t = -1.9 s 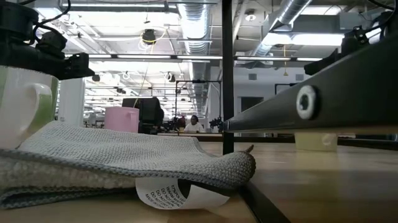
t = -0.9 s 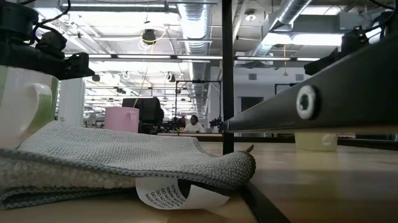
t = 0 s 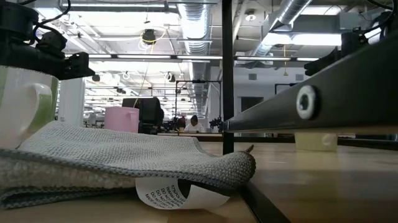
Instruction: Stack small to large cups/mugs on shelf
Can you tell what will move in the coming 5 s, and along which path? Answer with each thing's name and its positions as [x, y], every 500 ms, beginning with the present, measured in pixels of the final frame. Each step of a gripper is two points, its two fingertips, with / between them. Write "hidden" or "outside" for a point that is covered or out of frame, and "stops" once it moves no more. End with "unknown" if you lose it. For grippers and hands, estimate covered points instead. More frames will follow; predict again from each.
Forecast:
robot's right gripper: [305, 75]/[307, 81] [305, 75]/[307, 81] [308, 65]/[310, 71] [313, 47]/[314, 53] [308, 25]/[310, 33] [306, 23]/[311, 30] [322, 42]/[329, 47] [330, 40]/[338, 45] [326, 36]/[333, 42] [317, 48]/[333, 56] [321, 52]/[343, 56]

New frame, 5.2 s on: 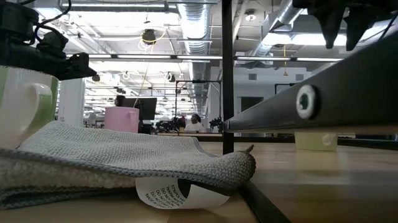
robot's right gripper: [330, 59]/[351, 61] [330, 86]/[355, 88] [330, 108]/[355, 111] [325, 109]/[350, 111] [320, 108]/[344, 111] [315, 107]/[339, 111] [317, 115]/[341, 117] [324, 123]/[347, 123] [327, 123]/[351, 122] [321, 122]/[345, 121] [318, 121]/[342, 121]

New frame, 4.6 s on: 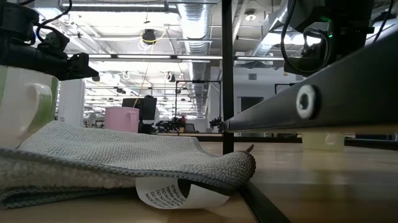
pale yellow-green mug: [323, 129] [323, 129] [322, 129] [319, 129] [317, 129] [314, 117] [310, 102] [323, 88] [347, 73] [371, 58] hidden
robot's right gripper: [320, 122]/[344, 121] [316, 121]/[340, 121] [320, 121]/[334, 121] [324, 122]/[332, 122] [325, 122]/[332, 122] [325, 122]/[332, 122] [322, 106]/[328, 106] [320, 90]/[326, 90] [340, 72]/[347, 73] outside outside

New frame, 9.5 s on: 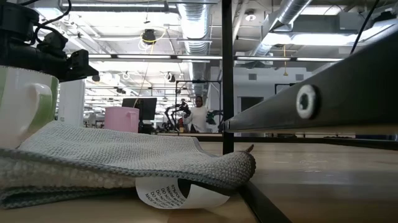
robot's right gripper: outside outside outside outside outside outside outside outside outside outside [254, 13]/[272, 17]

